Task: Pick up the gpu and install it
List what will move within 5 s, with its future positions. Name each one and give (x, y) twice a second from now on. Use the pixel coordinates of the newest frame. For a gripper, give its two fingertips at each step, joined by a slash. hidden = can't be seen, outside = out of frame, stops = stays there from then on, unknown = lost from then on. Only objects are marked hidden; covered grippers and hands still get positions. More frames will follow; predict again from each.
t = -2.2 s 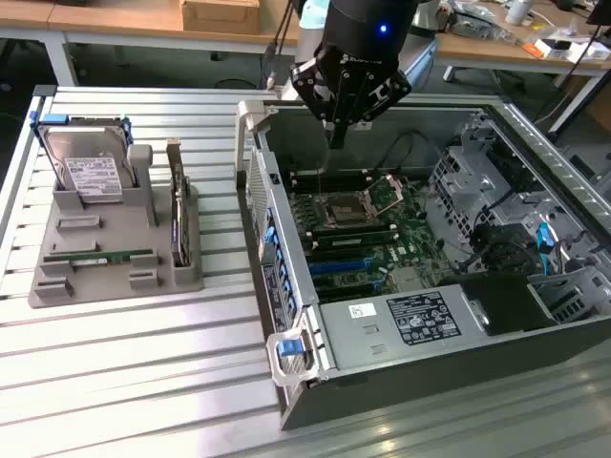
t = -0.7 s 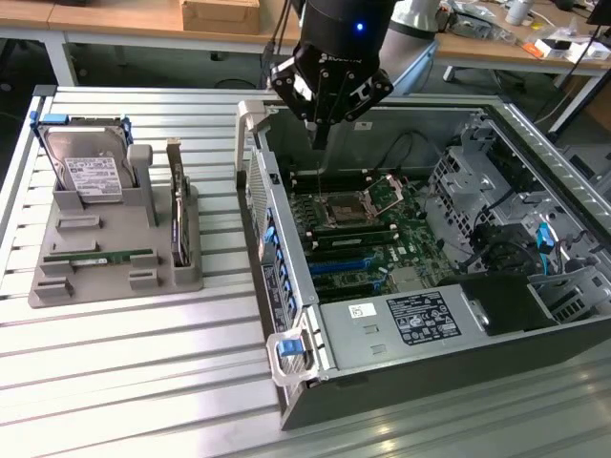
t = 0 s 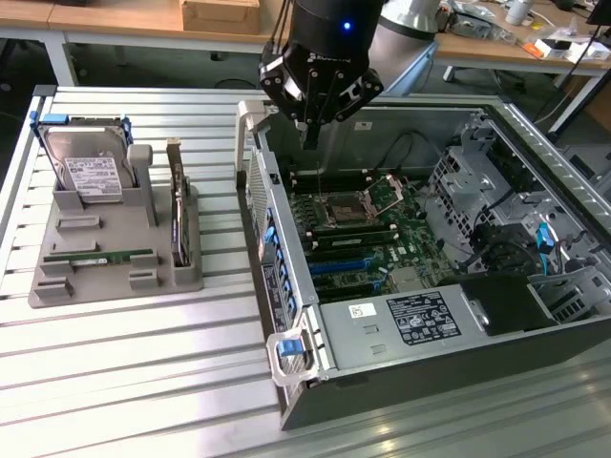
gripper: (270, 137)/(270, 137) (267, 138)/(266, 138) (264, 138)/(263, 138) (261, 138)/(260, 138) (257, 139)/(256, 139) (253, 139)/(253, 139) (250, 139)/(249, 139) (247, 139)/(247, 139) (245, 140)/(244, 140) (241, 140)/(241, 140) (238, 141)/(238, 141)

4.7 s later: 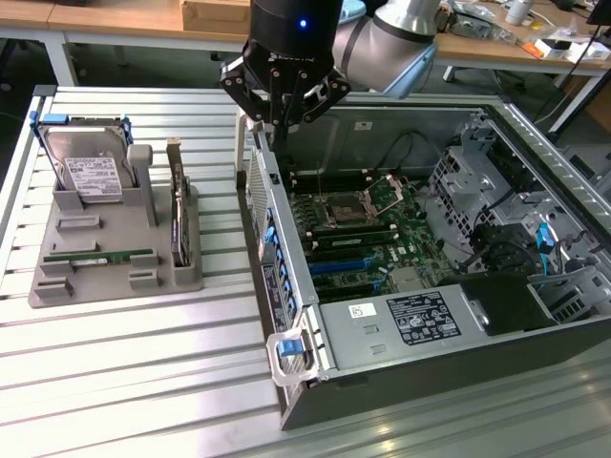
gripper: (240, 140)/(239, 140) (237, 141)/(237, 141) (233, 141)/(233, 141) (230, 141)/(230, 141) (228, 141)/(227, 141) (224, 142)/(223, 142) (220, 142)/(220, 142) (215, 142)/(215, 142) (211, 143)/(210, 143) (207, 143)/(206, 143) (203, 143)/(202, 143)

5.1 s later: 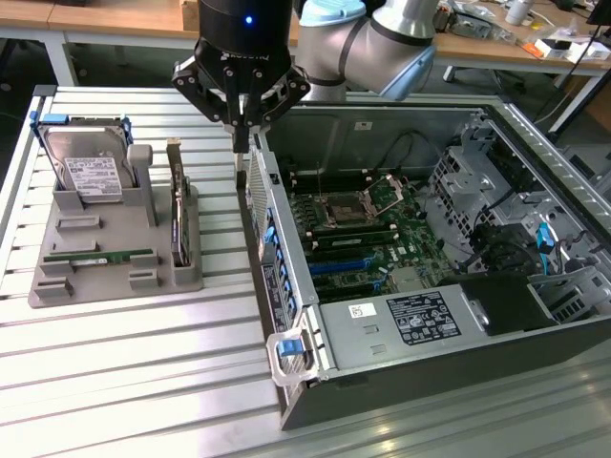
gripper: (202, 143)/(201, 143) (197, 143)/(197, 143) (193, 144)/(192, 144) (189, 144)/(188, 144) (182, 144)/(181, 145) (176, 145)/(176, 145) (173, 145)/(172, 145) (169, 145)/(168, 145) (166, 146)/(165, 146) stops

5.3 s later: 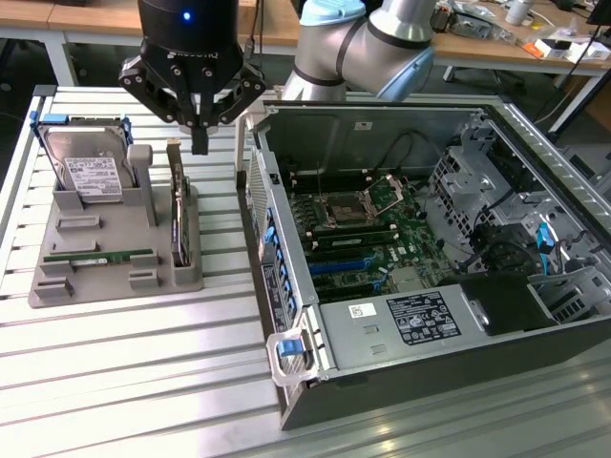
gripper: (159, 146)/(159, 146) (156, 146)/(155, 146) (149, 147)/(148, 147) (142, 147)/(142, 147) (142, 147)/(142, 147) (142, 147)/(141, 147) (141, 144)/(141, 144) (141, 139)/(140, 139) (145, 138)/(136, 139) (151, 139)/(130, 141) (152, 142)/(130, 144)

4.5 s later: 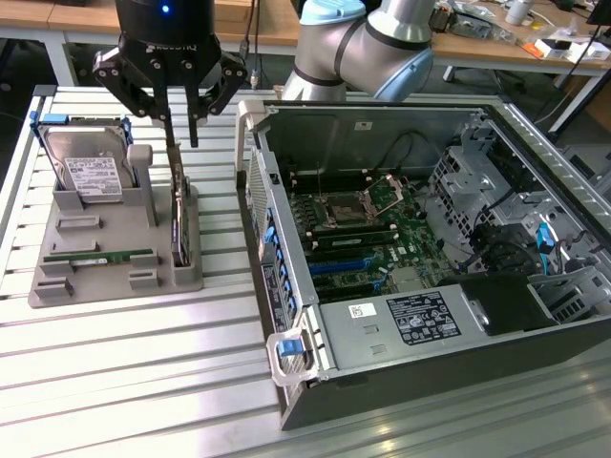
gripper: (151, 139)/(130, 141) (152, 142)/(130, 144) (161, 141)/(121, 144) (162, 147)/(122, 151) (163, 154)/(124, 158) (164, 160)/(125, 164) (164, 164)/(127, 168) (165, 169)/(128, 173) (165, 173)/(129, 177) (166, 177)/(129, 181) (161, 182)/(124, 186)

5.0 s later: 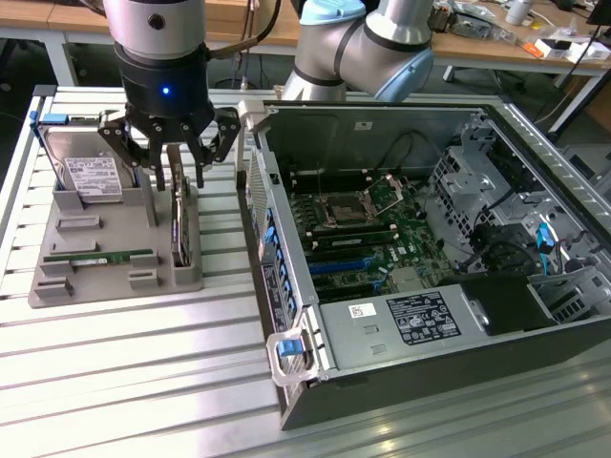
gripper: (161, 182)/(124, 186) (161, 185)/(125, 189) (161, 188)/(125, 192) (161, 190)/(126, 194) (162, 192)/(127, 197) (162, 195)/(127, 199) (163, 197)/(128, 201) (163, 199)/(128, 203) (163, 201)/(129, 206) stops

